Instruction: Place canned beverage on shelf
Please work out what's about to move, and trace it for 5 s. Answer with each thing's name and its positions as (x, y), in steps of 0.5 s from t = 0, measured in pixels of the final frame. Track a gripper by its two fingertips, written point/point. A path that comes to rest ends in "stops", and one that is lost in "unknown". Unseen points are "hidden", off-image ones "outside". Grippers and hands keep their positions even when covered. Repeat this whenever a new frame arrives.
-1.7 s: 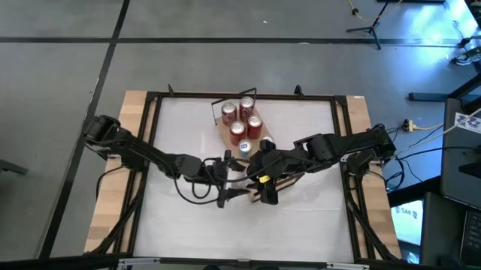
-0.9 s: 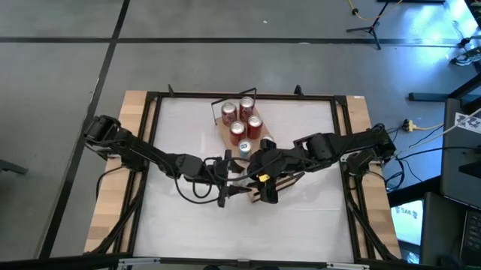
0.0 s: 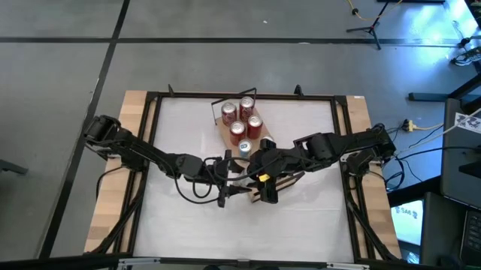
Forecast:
clear jar with black lid: (243, 175) (249, 171) (254, 167) (259, 164) (257, 164) (257, 165) (258, 167) (260, 170) stops
robot's left gripper: (253, 173)/(252, 187) (253, 173)/(252, 187) (253, 165)/(254, 180) (263, 161)/(263, 175) (262, 161)/(263, 174) (260, 163)/(261, 176) (260, 164)/(262, 176) (262, 166)/(263, 178) (263, 169)/(265, 180) stops
robot's right gripper: (248, 185)/(249, 170) (248, 191)/(249, 167) (265, 182)/(263, 154) (277, 184)/(276, 157) (294, 176)/(292, 151) (297, 176)/(294, 152) (294, 181)/(291, 158) stops

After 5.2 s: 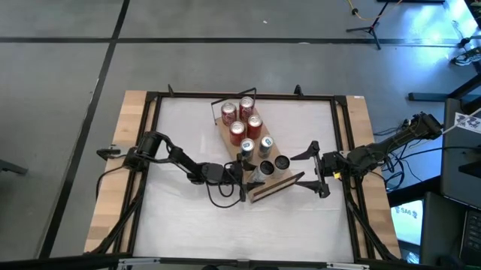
clear jar with black lid: (262, 173) (260, 173) (252, 175) stops
robot's left gripper: (263, 169)/(265, 182) (263, 170)/(264, 184) (263, 168)/(265, 185) (263, 169)/(265, 186) (263, 169)/(265, 186) (262, 171)/(263, 188) (257, 169)/(258, 186) (251, 168)/(252, 185) (244, 171)/(244, 188) (236, 169)/(234, 187) (228, 162)/(223, 182)

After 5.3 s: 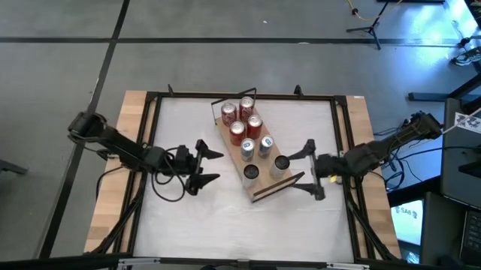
robot's right gripper: (290, 184)/(286, 159) (261, 178)/(258, 154) (254, 184)/(245, 163) (254, 185)/(245, 165) (254, 185)/(245, 165) (252, 180)/(246, 166) (252, 179)/(248, 165) (251, 174)/(252, 160) (251, 171)/(255, 158) (254, 171)/(259, 158) (254, 170)/(261, 158)

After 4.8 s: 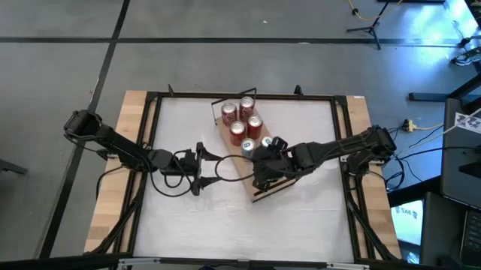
robot's left gripper: (224, 160)/(223, 178) (224, 160)/(223, 178) (224, 160)/(223, 178) (224, 160)/(223, 178) (224, 160)/(223, 178) (224, 160)/(223, 178) (224, 160)/(223, 178) (224, 160)/(223, 178) (223, 156)/(223, 174) (213, 130)/(216, 148) (188, 119)/(191, 128)
robot's right gripper: (254, 168)/(261, 156) (256, 171)/(264, 159) (258, 172)/(265, 160) (257, 172)/(265, 161) (256, 173)/(264, 161) (256, 174)/(264, 162) (255, 178)/(266, 161) (253, 176)/(264, 158) (252, 181)/(260, 161) (274, 159)/(276, 147) (305, 136)/(305, 135)

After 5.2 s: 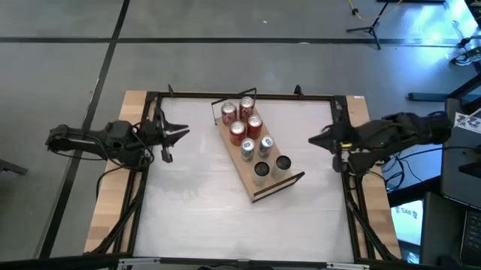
robot's left gripper: (189, 125)/(190, 129) (188, 134)/(188, 134) (188, 138)/(188, 138) (191, 139)/(191, 139) (192, 143)/(192, 143) stops
robot's right gripper: (308, 141)/(308, 140) (317, 148)/(317, 148) (312, 155)/(312, 155) (304, 160)/(304, 160) (300, 163)/(300, 163) (300, 162)/(300, 162) (300, 157)/(300, 157) (300, 150)/(300, 150) (299, 156)/(299, 156) stops

